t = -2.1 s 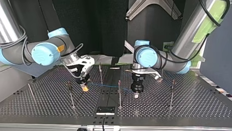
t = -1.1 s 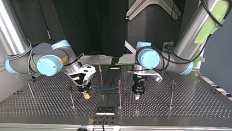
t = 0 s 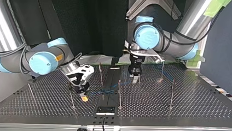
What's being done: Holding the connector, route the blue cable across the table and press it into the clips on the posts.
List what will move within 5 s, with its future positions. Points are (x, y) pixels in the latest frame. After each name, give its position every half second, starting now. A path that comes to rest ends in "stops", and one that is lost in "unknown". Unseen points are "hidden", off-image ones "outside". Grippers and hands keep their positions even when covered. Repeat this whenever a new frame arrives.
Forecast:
blue cable with connector: (132, 78) (132, 78) (131, 78) (130, 78) (130, 77) (130, 77) (130, 77) (130, 78) (130, 77) (129, 76) (129, 74)
robot's left gripper: (132, 79) (123, 75) (110, 74) (106, 75) (103, 86) (101, 88) (105, 92) (108, 92) (107, 91) (109, 82) (110, 76)
robot's right gripper: (88, 95) (87, 95) (87, 95) (87, 93) (86, 91) (85, 91) (85, 91) (85, 91) (85, 92) (87, 88) (88, 79)

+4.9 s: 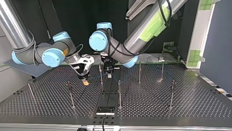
robot's left gripper: (109, 77) (111, 73) (111, 67) (111, 59) (109, 63) (108, 65) (109, 70) (108, 73) (111, 77) (113, 77) (112, 73)
robot's right gripper: (88, 80) (89, 71) (87, 65) (88, 64) (89, 62) (88, 65) (85, 67) (85, 66) (83, 72) (82, 73) (82, 73)

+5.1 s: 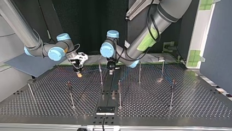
robot's left gripper: (111, 72) (104, 62) (98, 57) (94, 58) (91, 62) (90, 64) (90, 67) (87, 65) (88, 64) (93, 68) (94, 70)

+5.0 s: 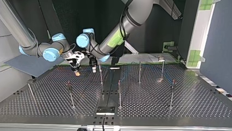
blue cable with connector: (126, 73) (126, 73) (126, 73) (126, 74) (126, 75) (124, 76) (124, 76) (123, 77) stops
robot's left gripper: (94, 70) (93, 70) (92, 71) (91, 70) (90, 70) (88, 76) (82, 80) (80, 83) (80, 88) (83, 92) (82, 92)
robot's right gripper: (80, 72) (80, 72) (78, 72) (74, 77) (70, 78) (62, 81) (61, 82) (56, 85) stops

